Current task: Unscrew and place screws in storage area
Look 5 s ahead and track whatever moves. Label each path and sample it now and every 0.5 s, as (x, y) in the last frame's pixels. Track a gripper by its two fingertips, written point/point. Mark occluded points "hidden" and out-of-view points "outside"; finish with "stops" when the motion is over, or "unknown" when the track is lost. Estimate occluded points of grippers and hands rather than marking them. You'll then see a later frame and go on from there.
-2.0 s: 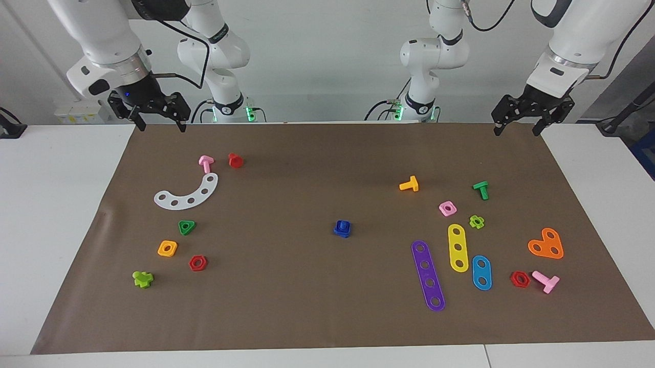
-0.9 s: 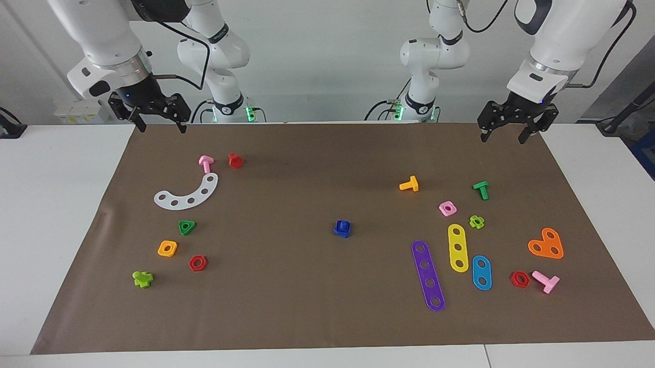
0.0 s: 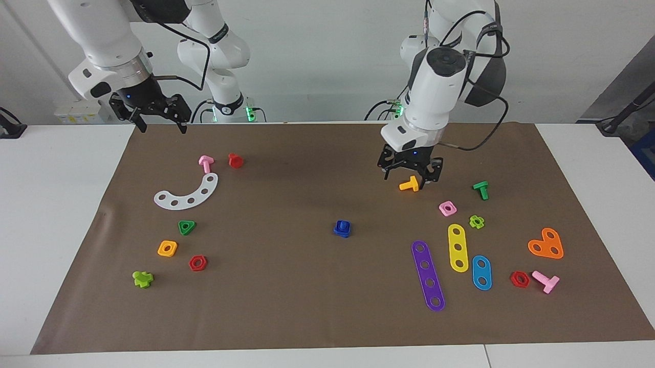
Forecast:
blue square nut: (343, 226) (343, 226) (343, 226) (343, 226) (343, 226) (345, 227) (345, 226) (350, 213) (381, 208) (400, 212) (413, 217)
robot's left gripper: (390, 177)/(422, 186) (351, 203)/(380, 211) (334, 221)/(362, 228) (334, 225)/(360, 233) (335, 227)/(359, 233) (338, 229)/(354, 232) (337, 228)/(351, 231) (340, 216)/(354, 219) (370, 210)/(385, 211) (421, 214)/(435, 213) (428, 217)/(442, 217)
robot's right gripper: (145, 129)/(183, 131) (146, 130)/(183, 131) (147, 129)/(184, 130) (147, 129)/(184, 130) (147, 129)/(184, 130) (147, 129)/(184, 131) (148, 129)/(185, 130) (148, 128)/(185, 130) (147, 130)/(184, 132) (169, 132)/(206, 132) (246, 164)/(282, 164)

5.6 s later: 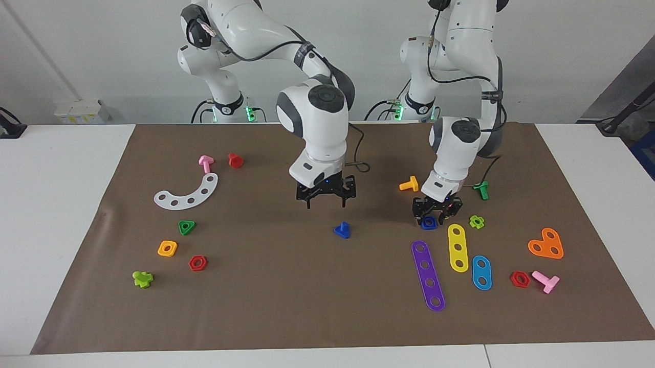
blue triangular-head screw: (342, 230) (342, 230) (342, 230) (342, 230) (342, 230) (343, 230) (342, 230) (340, 227) (262, 215) (217, 221) (213, 224)
robot's left gripper: (421, 223)/(440, 223) (429, 205)/(458, 205) (472, 170)/(506, 171) (520, 128)/(558, 129) (518, 131)/(556, 132) (516, 131)/(553, 132) (513, 132)/(549, 132) stops
robot's right gripper: (310, 206)/(341, 205) (326, 223)/(356, 221) (330, 228)/(356, 226) (332, 228)/(354, 226) (333, 229)/(353, 228) (335, 230)/(350, 229) (340, 230)/(346, 230) (338, 226)/(344, 226) (256, 212)/(263, 213) (206, 222)/(213, 222) (210, 222)/(216, 222)

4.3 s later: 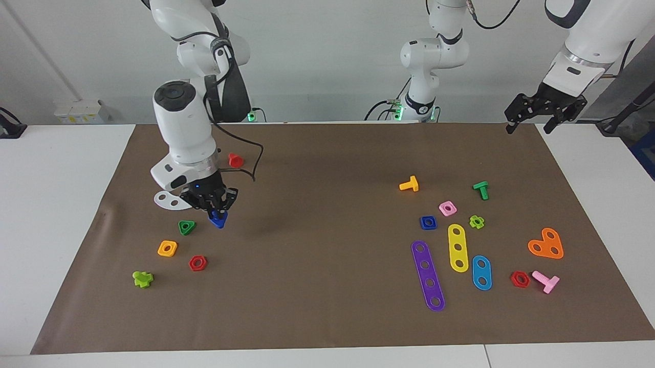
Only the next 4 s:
robot's right gripper: (212, 217)/(220, 217) (208, 223)/(215, 223) (207, 222)/(213, 222) (203, 220)/(219, 220) (183, 210)/(214, 210) (147, 177)/(182, 179) (135, 126)/(173, 129) (143, 137)/(180, 139) (138, 125)/(176, 127)

